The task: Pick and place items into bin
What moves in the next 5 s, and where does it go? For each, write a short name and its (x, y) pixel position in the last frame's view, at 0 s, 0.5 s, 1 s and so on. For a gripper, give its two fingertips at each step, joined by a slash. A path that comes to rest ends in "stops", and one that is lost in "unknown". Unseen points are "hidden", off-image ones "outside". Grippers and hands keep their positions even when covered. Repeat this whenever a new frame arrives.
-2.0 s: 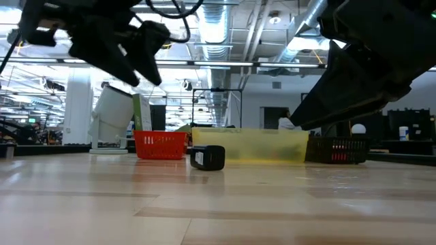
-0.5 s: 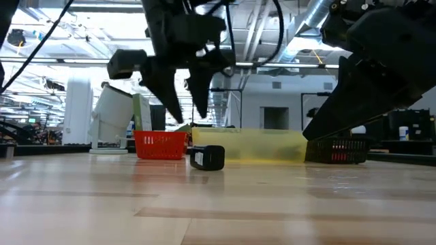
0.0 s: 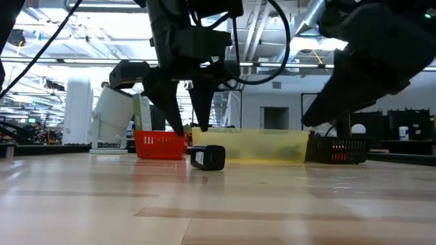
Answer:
robot's left gripper: (205, 132)/(183, 137) (209, 131)/(187, 136) (221, 126)/(199, 134) (227, 123)/(210, 130) (227, 119)/(207, 131) (225, 122)/(205, 132) (213, 129)/(186, 137) (217, 128)/(191, 136) (221, 127)/(196, 135) (215, 128)/(189, 136) (225, 139)/(198, 147)
robot's right gripper: (305, 125)/(310, 125) (306, 128)/(311, 127) (307, 130)/(312, 129) (306, 129)/(311, 129) (307, 130)/(312, 130) (308, 131)/(312, 131) (308, 131)/(312, 131) (306, 131)/(311, 131) (305, 131)/(310, 131) (303, 121)/(306, 122) (302, 100)/(303, 103)

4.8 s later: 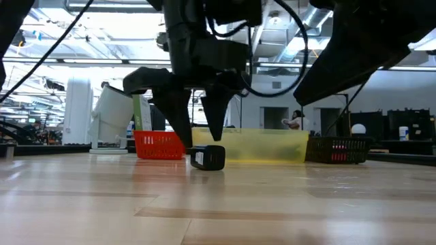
robot's left gripper: (217, 141)/(190, 148) (218, 141)/(191, 147) (212, 143)/(185, 147) (206, 151)/(177, 156) (210, 152)/(181, 157) (209, 153)/(183, 157) (207, 157)/(182, 160) (206, 157)/(183, 159) (203, 167)/(180, 170) (202, 172)/(179, 175) (197, 173)/(179, 176)

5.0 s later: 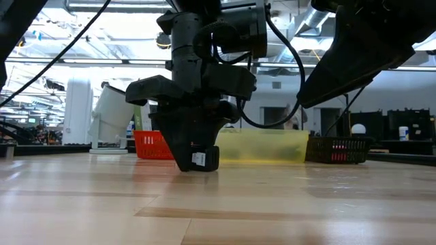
black power adapter with white label: (202, 158) (193, 157) (203, 136) (223, 102) (231, 75) (233, 61) (233, 60) (234, 56) (241, 41) (251, 22) (251, 21)
robot's left gripper: (197, 173)/(179, 176) (193, 171)/(179, 172) (202, 147)/(191, 149) (223, 113)/(214, 117) (235, 76)/(226, 81) (233, 70)/(223, 76) (234, 69)/(224, 75) (233, 67)/(223, 73) (241, 53)/(233, 58) (251, 32)/(247, 37) (251, 32)/(247, 36)
robot's right gripper: (300, 101)/(302, 105) (295, 95)/(297, 100) (291, 53)/(291, 64) (304, 6)/(299, 25) (289, 36)/(294, 40) (279, 53)/(290, 49) (262, 56)/(275, 50) (274, 65)/(282, 50) (350, 42)/(342, 36) (352, 10)/(342, 20) (317, 27)/(314, 26)

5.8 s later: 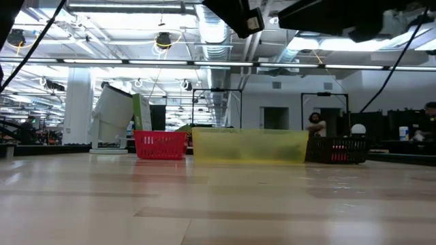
robot's left gripper: (250, 32)/(247, 36) (250, 32)/(247, 36) (250, 32)/(247, 36) (250, 32)/(247, 36) (250, 32)/(247, 36) (250, 32)/(247, 36) (249, 30)/(246, 35) (244, 30)/(241, 35) (240, 30)/(238, 35) (240, 25)/(235, 33) (215, 22)/(210, 35)
robot's right gripper: (279, 24)/(278, 17) (257, 33)/(259, 25) (248, 26)/(251, 18) (249, 28)/(252, 20) (250, 28)/(252, 21) (251, 29)/(254, 23) stops

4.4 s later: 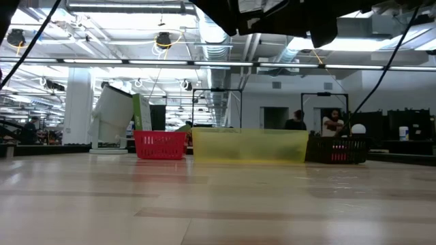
black power adapter with white label: (251, 22) (251, 22) (255, 33) (279, 61) (299, 88) (318, 115) (328, 130) (330, 135) hidden hidden hidden
robot's left gripper: (240, 25)/(235, 33) (221, 22)/(216, 34) (201, 23)/(196, 36) (194, 4)/(192, 13) outside/(191, 9) (192, 3)/(189, 10) (191, 4)/(185, 11) (181, 13)/(168, 12) outside outside (187, 33)/(178, 18)
robot's right gripper: (252, 28)/(255, 23) (252, 29)/(255, 23) (256, 40)/(259, 33) (282, 62)/(284, 55) (310, 96)/(311, 90) (326, 119)/(326, 113) (332, 123)/(330, 116) (331, 123)/(330, 116) (290, 48)/(284, 56) outside outside

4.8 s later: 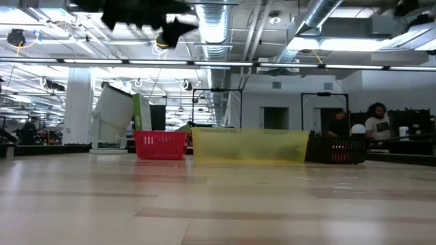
robot's left gripper: (199, 21)/(192, 4) (160, 39)/(150, 24) (134, 46)/(120, 30) (123, 53)/(105, 38) (122, 55)/(105, 40) (123, 64)/(107, 49) (118, 83)/(101, 73) stops
robot's right gripper: outside outside (343, 13)/(330, 27) (346, 33)/(333, 46) (337, 61)/(331, 71) (334, 72)/(330, 82) stops

